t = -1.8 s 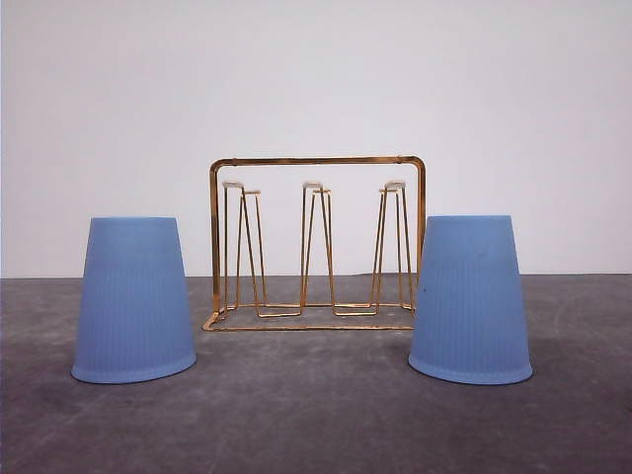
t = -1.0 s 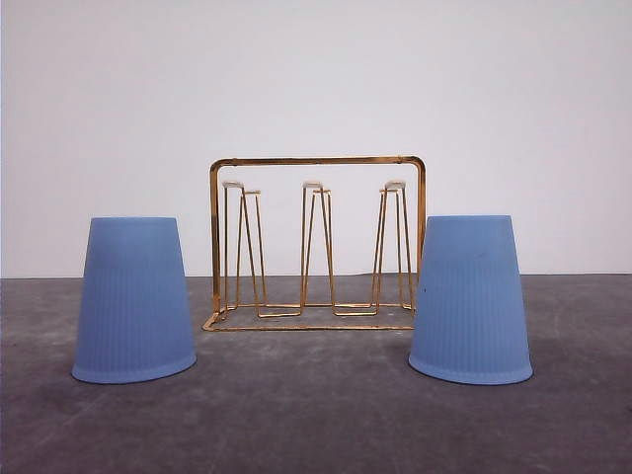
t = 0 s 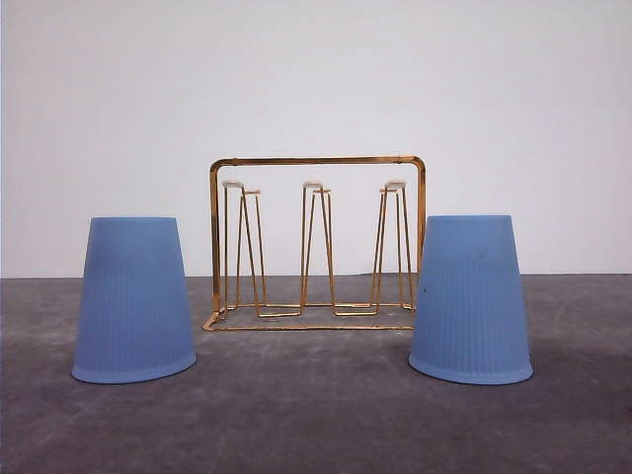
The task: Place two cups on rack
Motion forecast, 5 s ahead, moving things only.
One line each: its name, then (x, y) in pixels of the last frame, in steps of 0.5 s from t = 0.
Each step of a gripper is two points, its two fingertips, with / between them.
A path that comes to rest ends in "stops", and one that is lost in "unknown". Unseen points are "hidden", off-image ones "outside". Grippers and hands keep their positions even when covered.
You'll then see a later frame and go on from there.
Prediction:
blue ribbed cup: (134, 302) (135, 302) (136, 302) (144, 232) (157, 116) (197, 122) (223, 199) (228, 232) (227, 236) stops
left gripper: outside outside (188, 299)/(95, 300) (193, 230)/(103, 233) (202, 115)/(118, 122) (236, 120)/(162, 129) (260, 199)/(191, 204) (238, 186)/(165, 198) (170, 166)/(99, 189) (76, 186)/(13, 213) (66, 177)/(0, 205)
right gripper: outside outside (618, 27)/(630, 59) (618, 27)/(630, 59) (618, 27)/(630, 59) (618, 27)/(630, 59) (618, 27)/(630, 59) (618, 27)/(630, 59) (586, 74)/(620, 102) (510, 163)/(567, 185) (420, 274)/(510, 273)

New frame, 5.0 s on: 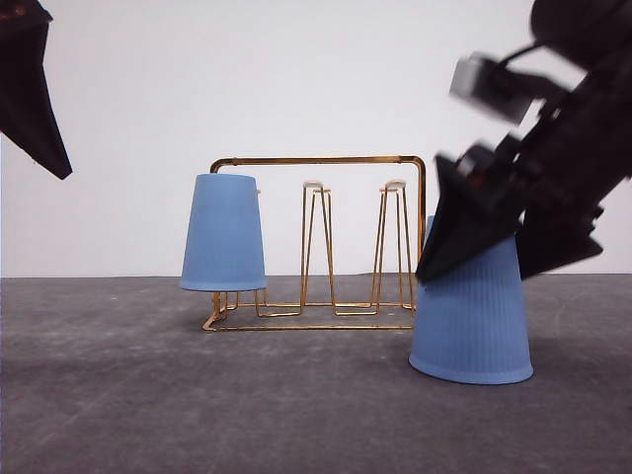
blue ribbed cup: (470, 302) (473, 199) (432, 189) (398, 214) (396, 234) stops
right gripper: (420, 279)/(510, 278) (426, 200)/(515, 201) (392, 189)/(468, 191) (362, 216)/(429, 218) (363, 222)/(433, 233) (427, 119)/(504, 144) (503, 91)/(580, 120) (523, 99)/(597, 128) (543, 107)/(615, 136) (564, 116)/(630, 144) (564, 116)/(630, 144)

